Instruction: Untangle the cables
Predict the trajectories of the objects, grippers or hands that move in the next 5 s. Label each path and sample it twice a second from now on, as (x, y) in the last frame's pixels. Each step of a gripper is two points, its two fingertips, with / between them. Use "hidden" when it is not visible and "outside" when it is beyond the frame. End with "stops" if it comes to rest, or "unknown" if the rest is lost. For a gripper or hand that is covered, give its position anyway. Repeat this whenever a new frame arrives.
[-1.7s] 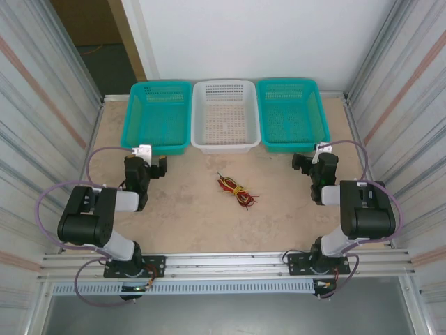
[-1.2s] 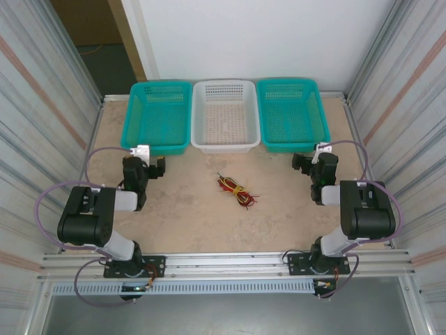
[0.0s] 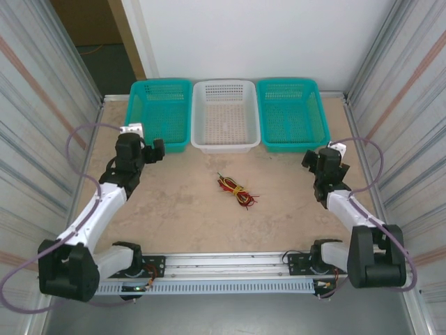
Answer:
yellow cable: (237, 189) (237, 189) (236, 189) (234, 188) (222, 180) (212, 178) (204, 179) (203, 181) (201, 174) stops
yellow cable: (233, 187) (233, 187) (233, 187) (230, 185) (217, 176) (207, 174) (201, 178) (199, 179) (198, 175) stops
black cable: (235, 190) (235, 190) (235, 190) (232, 188) (218, 177) (209, 175) (202, 179) (201, 181) (198, 175) stops
black cable: (237, 192) (237, 192) (237, 192) (234, 190) (220, 179) (210, 177) (203, 181) (202, 182) (199, 177) stops
red cable: (236, 192) (236, 192) (236, 192) (233, 190) (220, 180) (209, 177) (202, 180) (201, 182) (199, 177) stops
red cable: (235, 191) (235, 191) (235, 191) (232, 189) (218, 178) (208, 176) (201, 179) (199, 181) (198, 177) stops
robot's left gripper: (132, 144)/(158, 142) (163, 180)/(185, 178) (172, 186)/(192, 181) (174, 192)/(192, 186) (172, 187)/(193, 178) (190, 175)/(208, 165) (196, 172)/(203, 165) (199, 175)/(202, 172) (196, 168)/(198, 165) (196, 160)/(198, 159) (195, 163)/(196, 162)
robot's right gripper: (313, 154)/(337, 163) (286, 168)/(310, 176) (237, 191)/(258, 187) (241, 203)/(242, 202) (231, 196)/(233, 194) (221, 183)/(223, 182) (213, 190)/(215, 188) (213, 191)/(215, 190) (214, 183)/(234, 168) (244, 140)/(270, 138) (240, 147)/(264, 146)

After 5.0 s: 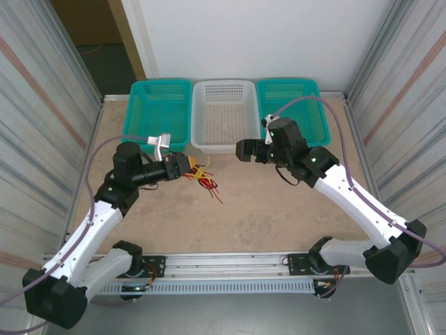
yellow cable: (199, 171) (200, 171) (201, 172) (205, 171) (211, 158) (209, 144) (207, 146) (224, 145) (254, 136) (284, 126) (298, 103)
yellow cable: (197, 173) (198, 173) (199, 172) (203, 172) (208, 159) (203, 143) (197, 148) (193, 156) (177, 151) (162, 147) (188, 178)
black cable: (197, 174) (197, 172) (198, 171) (202, 170) (206, 156) (201, 141) (195, 146) (192, 155) (177, 152) (161, 149) (188, 182)
black cable: (199, 176) (199, 174) (200, 173) (204, 172) (208, 158) (203, 143) (198, 148) (195, 156) (179, 152) (163, 149) (189, 182)
red cable: (201, 178) (202, 177) (203, 177) (207, 176) (211, 162) (207, 146) (201, 151) (198, 158) (181, 153) (164, 149) (189, 181)
red cable: (199, 177) (200, 176) (201, 175) (205, 174) (209, 161) (204, 145) (199, 149) (196, 157) (179, 152) (162, 148) (188, 180)
robot's left gripper: (195, 163)/(196, 162) (198, 160)/(199, 160) (199, 161)/(200, 161) (200, 163)/(201, 163) (211, 154)/(211, 154) (191, 124)/(194, 124) (190, 140)/(193, 141) (194, 142)/(194, 143) (161, 124)/(163, 123) (149, 139)/(151, 137) (174, 171)/(177, 170)
robot's right gripper: (240, 148)/(265, 147) (212, 146)/(223, 143) (208, 162)/(212, 160) (214, 164)/(215, 163) (217, 157)/(218, 157) (224, 157)/(224, 158) (248, 125)/(248, 125) (239, 139)/(240, 139) (246, 159)/(246, 159) (317, 123)/(317, 124) (351, 111)/(351, 111)

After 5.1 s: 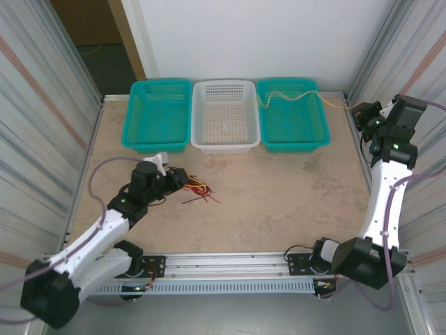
yellow cable: (301, 97) (293, 82) (292, 97) (292, 113) (292, 119) stops
yellow cable: (195, 185) (241, 179) (242, 179) (243, 178) (243, 178) (243, 179) (239, 184) (236, 190) stops
black cable: (195, 189) (237, 184) (237, 182) (237, 181) (236, 180) (236, 180) (234, 186) (233, 192) stops
black cable: (197, 189) (237, 185) (238, 184) (238, 183) (238, 182) (237, 182) (235, 188) (233, 193) stops
red cable: (197, 188) (234, 184) (234, 183) (235, 181) (235, 181) (234, 181) (231, 187) (227, 193) stops
red cable: (195, 188) (235, 182) (235, 180) (236, 179) (236, 178) (235, 179) (232, 185) (229, 191) stops
robot's left gripper: (186, 174)/(188, 173) (216, 173)/(233, 167) (193, 183)/(211, 181) (185, 188)/(205, 185) (178, 189)/(197, 183) (172, 195)/(188, 189) (173, 203)/(188, 196) (183, 201)/(195, 195) (192, 199)/(202, 195) (192, 201)/(201, 198) (192, 202)/(202, 198)
robot's right gripper: (355, 108)/(355, 108) (344, 96)/(344, 96) (332, 98)/(332, 99) (325, 103)/(333, 117) (303, 118)/(319, 130) (246, 177)/(262, 178) (238, 192)/(242, 191) (220, 200)/(233, 193) (238, 182)/(245, 180) (241, 178)/(247, 177) (241, 175)/(246, 175)

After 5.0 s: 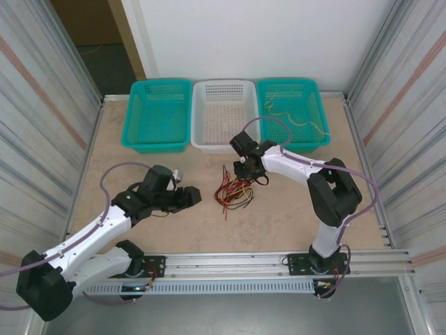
yellow cable: (237, 191) (238, 189) (231, 170) (227, 154) (249, 131) (284, 108) (294, 125) stops
black cable: (233, 193) (235, 193) (234, 192) (233, 190) (232, 189) (231, 188) (231, 188) (231, 188) (231, 188) (228, 183) (225, 169)
robot's left gripper: (192, 202)/(202, 198) (197, 200)/(212, 195) (217, 181)/(228, 177) (209, 179)/(225, 179) (200, 186)/(215, 187) (193, 197)/(209, 195) (195, 196)/(211, 194) (195, 195)/(209, 190) (180, 196)/(191, 188) (186, 191)/(194, 186) (206, 165)/(220, 167)
robot's right gripper: (241, 175)/(246, 175) (236, 172)/(237, 171) (233, 161)/(233, 161) (238, 151)/(239, 151) (270, 112)/(270, 112) (303, 72)/(310, 75) (272, 141)/(283, 142) (231, 176)/(245, 176) (212, 178)/(219, 176) (219, 166)/(219, 166) (220, 154)/(221, 153)

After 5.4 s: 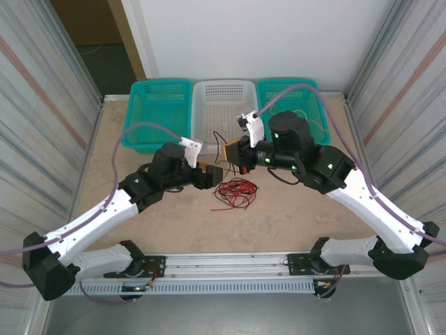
black cable: (224, 159) (223, 156) (222, 154) (215, 144) (185, 106) (163, 94) (162, 120) stops
robot's left gripper: (210, 166)/(224, 172) (208, 159)/(221, 166) (214, 161)/(214, 162) (202, 165)/(202, 166) (168, 126)/(169, 125) (153, 95)/(164, 89) (181, 123)/(195, 119) (213, 153)/(223, 153) (204, 174)/(213, 171) (196, 181)/(206, 178) (195, 181)/(204, 178)
robot's right gripper: (223, 148)/(223, 148) (226, 143)/(226, 143) (230, 140)/(230, 139) (237, 133)/(250, 130) (256, 124)/(271, 127) (255, 140)/(268, 144) (262, 149)/(274, 153) (254, 150)/(265, 155) (238, 177)/(250, 178) (221, 202)/(233, 199) (226, 202)/(230, 201)

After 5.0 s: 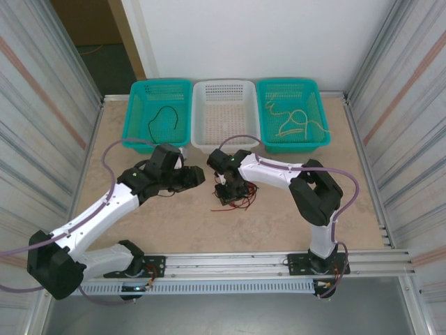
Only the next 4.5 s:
black cable: (235, 191) (236, 182) (238, 173) (238, 168) (238, 167) (240, 162) (240, 159) (239, 159) (237, 159) (231, 172)
robot's left gripper: (195, 181)/(204, 178) (202, 176)/(211, 173) (213, 167)/(223, 166) (214, 168)/(225, 167) (222, 172)/(232, 169) (216, 189)/(227, 186) (211, 151)/(227, 158) (234, 156)/(243, 162) (237, 156)/(237, 156) (226, 148)/(227, 148)
robot's right gripper: (226, 202)/(230, 201) (225, 183)/(225, 183) (227, 147)/(227, 146) (236, 132)/(236, 132) (235, 130)/(235, 130) (256, 107)/(257, 107) (257, 104)/(257, 104) (252, 106)/(253, 106) (251, 106)/(252, 106) (237, 156)/(244, 159)

